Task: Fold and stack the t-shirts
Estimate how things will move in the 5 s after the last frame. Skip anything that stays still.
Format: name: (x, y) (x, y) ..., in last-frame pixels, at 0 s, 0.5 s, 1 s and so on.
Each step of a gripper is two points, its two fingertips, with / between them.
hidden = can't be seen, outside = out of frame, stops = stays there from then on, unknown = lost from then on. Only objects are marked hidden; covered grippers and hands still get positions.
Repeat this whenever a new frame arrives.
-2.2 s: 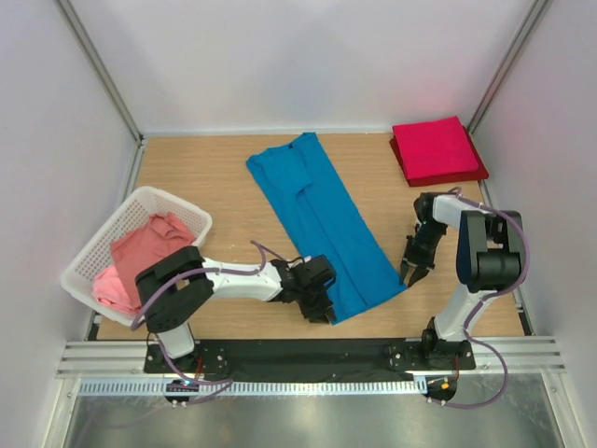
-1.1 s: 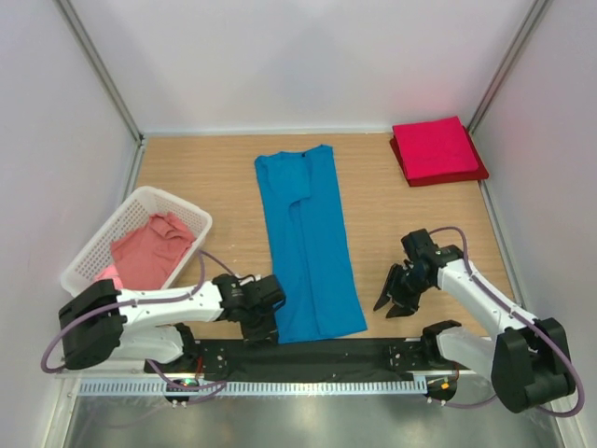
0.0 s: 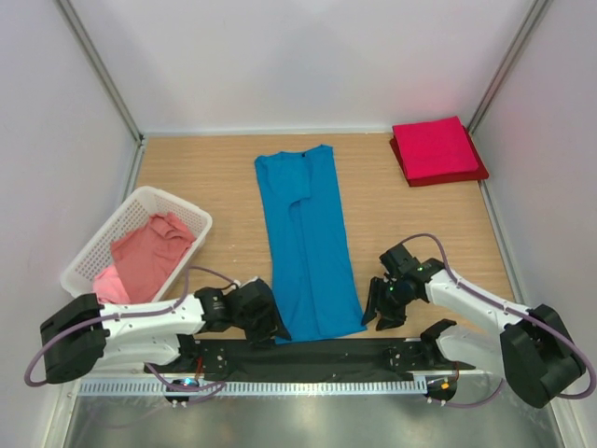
blue t-shirt: (310, 245) (310, 245) (310, 245) (307, 235) (306, 221) (305, 209) (304, 205) stops
robot's left gripper: (275, 343)/(289, 336) (276, 343)/(284, 338) (278, 332)/(278, 332) (274, 320)/(274, 320) (281, 257)/(281, 257) (270, 225)/(270, 225) (266, 210)/(266, 210) (266, 208)/(266, 208) (257, 207)/(266, 201) (282, 222)/(289, 219) (276, 202)/(282, 200)
robot's right gripper: (363, 323)/(376, 328) (359, 323)/(370, 327) (364, 325)/(364, 325) (365, 300)/(365, 300) (347, 257)/(347, 257) (348, 211)/(348, 211) (344, 199)/(344, 199) (342, 196)/(342, 196) (336, 194)/(351, 200) (344, 207)/(348, 208) (335, 197)/(337, 198)

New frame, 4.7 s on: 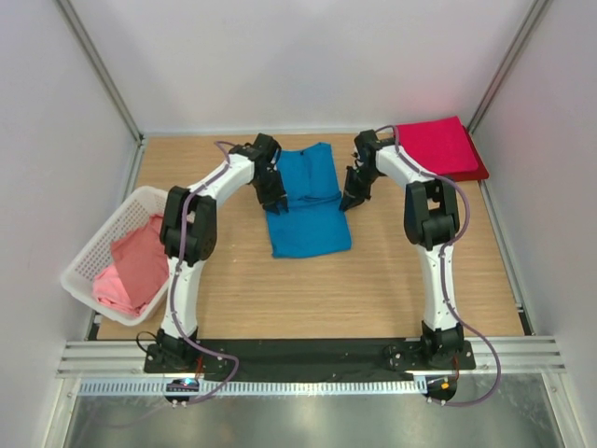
blue t-shirt: (303, 202) (302, 199) (302, 199) (302, 199) (302, 199) (302, 199) (302, 199) (302, 199) (302, 199) (308, 208) (315, 219)
robot's left gripper: (281, 213)/(287, 211) (270, 192)/(276, 189) (278, 207)/(284, 205) (283, 204)/(287, 203) (284, 200)/(284, 200) (270, 183)/(271, 183) (291, 202)/(292, 202) (279, 186)/(280, 186) (261, 212)/(267, 210) (265, 258)/(271, 255) (272, 268)/(276, 267)
robot's right gripper: (340, 209)/(343, 210) (332, 190)/(334, 191) (327, 184)/(330, 186) (337, 190)/(340, 192) (341, 188)/(344, 190) (341, 194)/(345, 196) (341, 205)/(347, 208) (344, 213)/(359, 218) (345, 226)/(354, 229) (355, 256)/(356, 257) (354, 266)/(356, 267)

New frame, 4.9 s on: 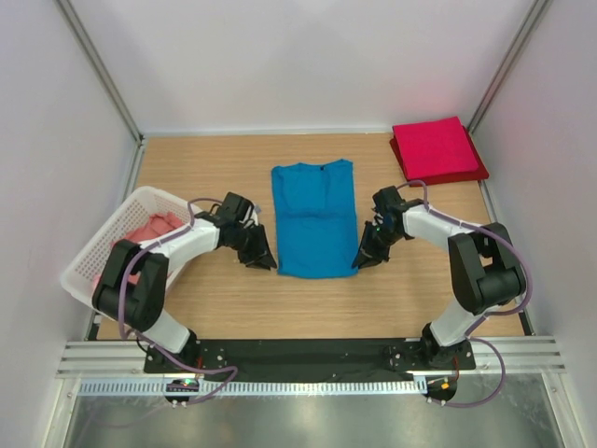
robot's left gripper: (271, 267)/(276, 266) (273, 273)/(278, 271) (272, 274)/(273, 274) (282, 260)/(284, 259) (272, 269)/(279, 267) (276, 269)/(282, 267) (273, 257)/(279, 255) (285, 277)/(287, 276) (283, 270)/(290, 268) (277, 283)/(286, 279) (283, 280)/(283, 280)
robot's right gripper: (354, 266)/(356, 267) (354, 267)/(357, 269) (356, 271)/(357, 272) (356, 271)/(357, 271) (356, 271)/(358, 272) (357, 270)/(359, 272) (356, 270)/(360, 272) (356, 270)/(360, 272) (355, 272)/(367, 278) (354, 278)/(361, 282) (357, 281)/(357, 281)

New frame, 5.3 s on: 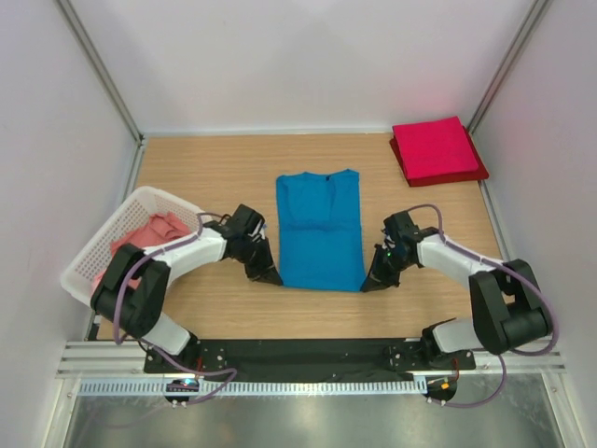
blue t-shirt: (320, 231) (322, 227) (320, 218) (318, 205) (323, 199) (328, 197) stops
robot's left gripper: (281, 282)/(281, 282) (281, 270)/(281, 270) (279, 215)/(279, 215) (286, 167)/(286, 167) (297, 162)/(298, 161) (278, 160)/(285, 153) (286, 192)/(293, 189) (278, 184)/(285, 182) (322, 158)/(323, 157) (302, 140)/(304, 136) (290, 161)/(295, 156)
robot's right gripper: (364, 289)/(364, 289) (371, 279)/(371, 279) (367, 234)/(367, 234) (360, 189)/(360, 189) (365, 187)/(365, 187) (370, 185)/(382, 194) (362, 206)/(373, 213) (367, 212)/(372, 215) (357, 183)/(358, 184) (358, 181)/(360, 185) (359, 179)/(369, 189)

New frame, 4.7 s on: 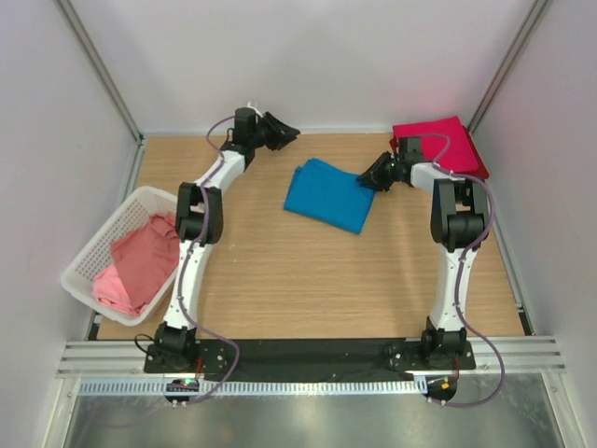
blue t-shirt: (330, 195) (330, 195) (330, 196) (333, 201) (333, 201) (333, 201) (333, 201) (333, 200) (362, 184) (391, 169) (420, 153)
robot's left gripper: (297, 137)/(300, 132) (285, 175)/(292, 171) (282, 210)/(289, 208) (280, 222)/(282, 222) (294, 204)/(298, 201) (331, 214)/(335, 211) (328, 212)/(332, 209) (288, 203)/(294, 200) (272, 222)/(278, 219) (267, 236)/(273, 234) (267, 242)/(273, 239)
robot's right gripper: (358, 180)/(362, 184) (358, 187)/(370, 198) (359, 222)/(368, 227) (362, 225)/(377, 233) (366, 194)/(382, 202) (367, 188)/(382, 195) (367, 188)/(379, 194) (374, 191)/(376, 191) (397, 148)/(398, 148) (422, 133)/(424, 133) (449, 123)/(451, 123)

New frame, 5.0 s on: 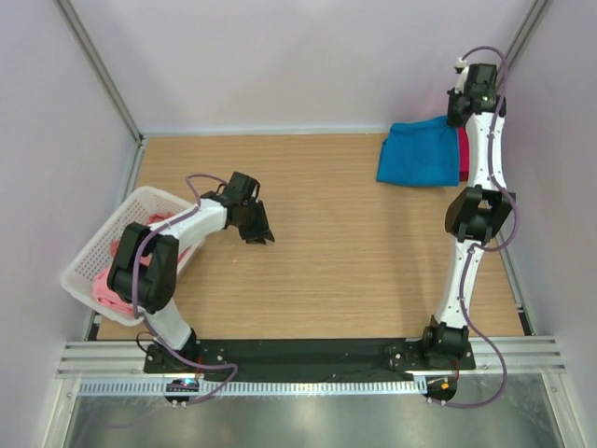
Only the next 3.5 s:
blue t-shirt: (421, 153) (424, 148) (427, 144) stops
robot's left gripper: (267, 242)/(273, 239) (276, 241)/(282, 239) (283, 235)/(290, 232) (284, 229)/(291, 227) (284, 215)/(292, 213) (277, 224)/(285, 222) (274, 214)/(282, 211) (261, 204)/(277, 197)
robot's right gripper: (449, 123)/(451, 123) (453, 118)/(455, 118) (458, 109)/(459, 109) (465, 106)/(483, 108) (430, 114)/(433, 114) (402, 160)/(403, 160) (398, 156)/(404, 158) (371, 177)/(401, 191)

